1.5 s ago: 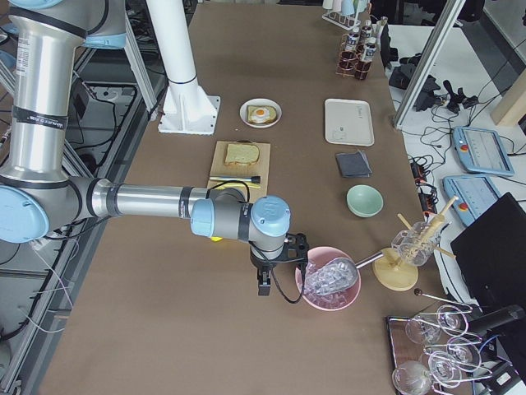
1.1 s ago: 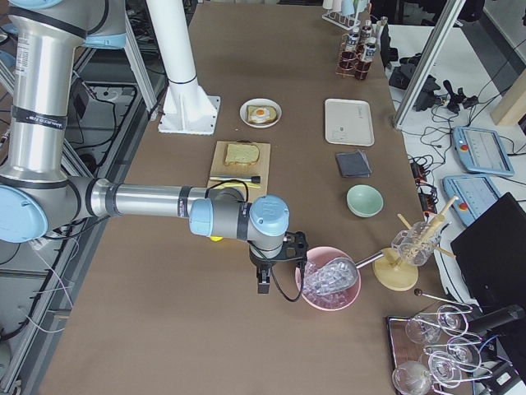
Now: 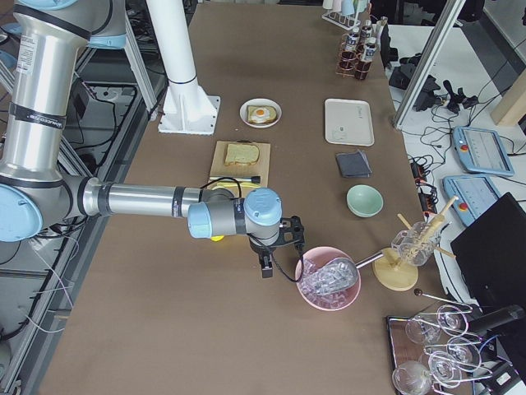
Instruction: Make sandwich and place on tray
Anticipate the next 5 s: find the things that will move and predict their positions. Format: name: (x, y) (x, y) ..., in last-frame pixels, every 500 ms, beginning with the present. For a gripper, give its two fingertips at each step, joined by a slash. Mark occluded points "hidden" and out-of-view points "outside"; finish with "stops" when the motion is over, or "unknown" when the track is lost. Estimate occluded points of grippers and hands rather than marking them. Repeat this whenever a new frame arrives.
robot's right gripper: (262, 244)/(266, 271) (266, 213)/(267, 238) (259, 180)/(257, 202) (252, 156)/(250, 175) (250, 144)/(247, 160) (247, 146)/(244, 161) (244, 151)/(241, 166) (242, 155)/(240, 166) (241, 157)/(239, 165) (240, 160)/(239, 161) (242, 155)/(242, 156)

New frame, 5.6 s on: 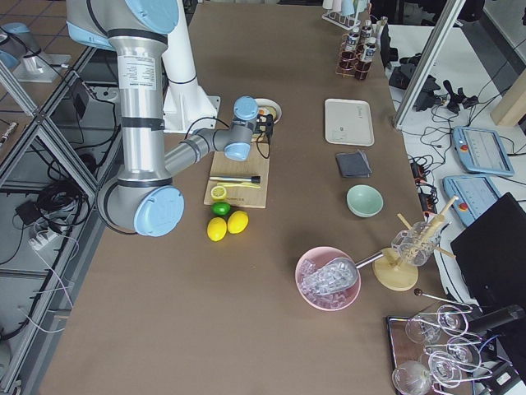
robot's left gripper: outside outside outside outside outside outside outside (278, 1)/(276, 4) (277, 21)/(277, 24) (274, 44)/(274, 47) (264, 70)/(263, 75)
robot's right gripper: (247, 137)/(247, 138) (253, 118)/(253, 119) (255, 110)/(256, 111) (258, 112)/(258, 114) (258, 113)/(258, 115) (258, 112)/(258, 115) (261, 107)/(261, 121) (272, 106)/(270, 125) (282, 119)/(279, 139) (287, 144)/(285, 165) (287, 167)/(286, 190)

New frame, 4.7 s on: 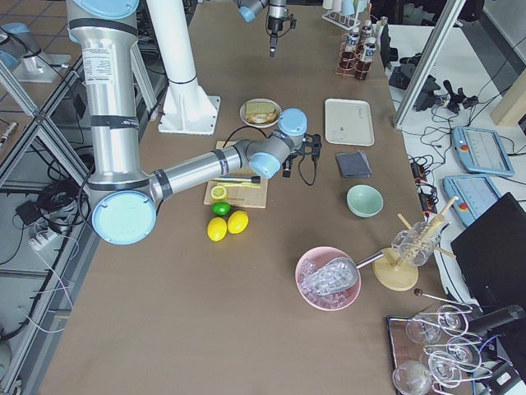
plain bread slice: (261, 109) (261, 109) (260, 109) (259, 109) (257, 109) (262, 108) (275, 105) (303, 103) (330, 112) (339, 113) (346, 114)
round white plate: (261, 113) (261, 113) (260, 113) (259, 113) (257, 113) (262, 112) (275, 109) (304, 107) (331, 115) (340, 117) (346, 117)
bread slice with fried egg: (261, 114) (261, 114) (261, 114) (260, 115) (258, 115) (263, 114) (276, 110) (305, 109) (331, 116) (341, 117) (347, 118)
robot's left gripper: (272, 53)/(271, 57) (260, 78)/(259, 83) (257, 92)/(257, 98) (257, 98)/(256, 103) (257, 101)/(256, 104) (258, 102)/(258, 102) (273, 96)/(273, 96) (301, 94)/(301, 94) (326, 101)/(326, 101) (337, 105)/(338, 105) (341, 104)/(342, 105)
robot's right gripper: (287, 152)/(285, 173) (286, 176)/(286, 199) (283, 192)/(284, 216) (281, 195)/(282, 219) (280, 197)/(281, 221) (279, 198)/(280, 222) (277, 199)/(278, 224) (276, 200)/(278, 224) (277, 197)/(279, 221) stops

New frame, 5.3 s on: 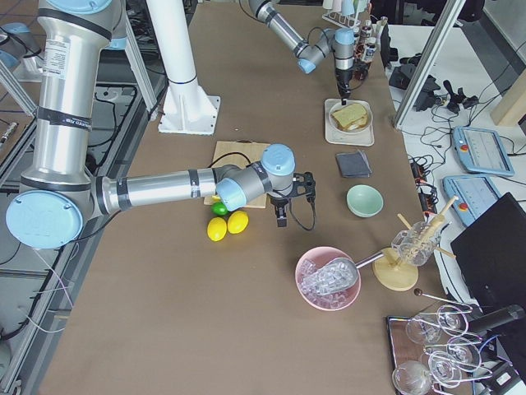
robot's left gripper: (343, 104)/(343, 105) (343, 102)/(345, 106) (340, 95)/(344, 100) (329, 68)/(330, 74) (317, 35)/(316, 42) (309, 10)/(306, 17) outside/(295, 2) outside outside outside outside
robot's right gripper: (279, 198)/(281, 222) (278, 199)/(281, 223) (278, 198)/(281, 222) (279, 204)/(282, 228) (281, 219)/(285, 242) (279, 242)/(284, 268) (274, 253)/(279, 281) (273, 256)/(278, 284) (273, 255)/(278, 283) (275, 250)/(280, 278) (277, 246)/(282, 274)

